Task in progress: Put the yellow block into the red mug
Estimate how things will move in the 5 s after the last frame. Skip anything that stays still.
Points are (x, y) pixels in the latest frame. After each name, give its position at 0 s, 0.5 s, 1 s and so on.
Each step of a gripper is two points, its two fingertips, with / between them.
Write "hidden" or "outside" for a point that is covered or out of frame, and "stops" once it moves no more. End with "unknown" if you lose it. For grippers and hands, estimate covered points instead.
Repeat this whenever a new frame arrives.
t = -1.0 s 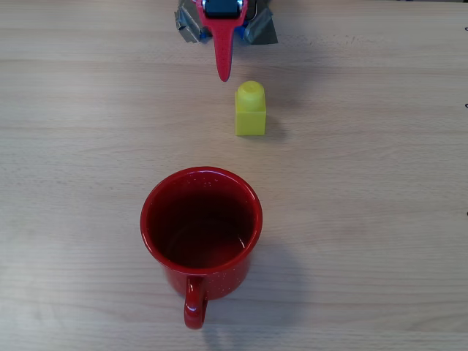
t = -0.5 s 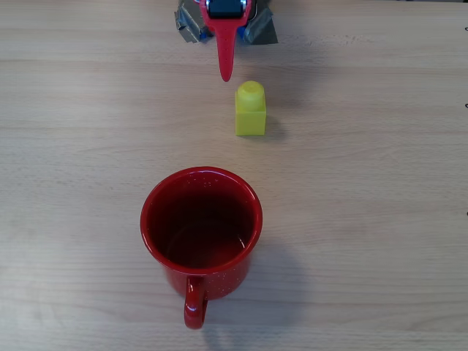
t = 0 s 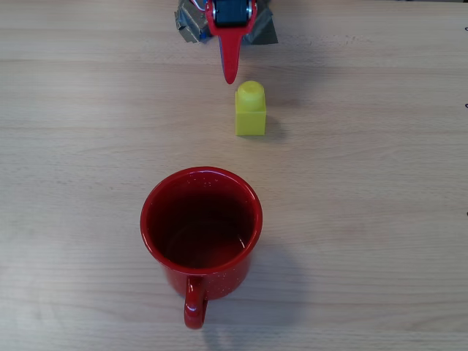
yellow block: (250, 110) (250, 110) (250, 110) (250, 110) (250, 110) (250, 110) (250, 110) (250, 107) (250, 104) (249, 101) (255, 77)
red and blue gripper: (230, 83)/(229, 80) (231, 69)/(231, 67) (233, 55)/(233, 53) (241, 71)/(241, 70) (253, 91)/(252, 91) (258, 112)/(253, 96) (262, 133)/(251, 98) (260, 133)/(250, 98) (255, 127)/(249, 97) (250, 122)/(248, 95) (254, 99)/(253, 75)

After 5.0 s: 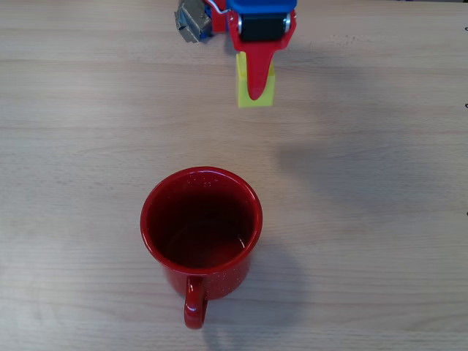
yellow block: (255, 77) (223, 93) (216, 142) (214, 179) (213, 217) (211, 237) (209, 240) stops
red and blue gripper: (254, 99)/(253, 75) (221, 119)/(224, 88) (213, 168)/(216, 132) (195, 201)/(207, 157) (178, 233)/(198, 182) (176, 248)/(198, 193) (191, 217)/(200, 197) (191, 156)/(197, 153) outside outside (224, 35)/(225, 40)

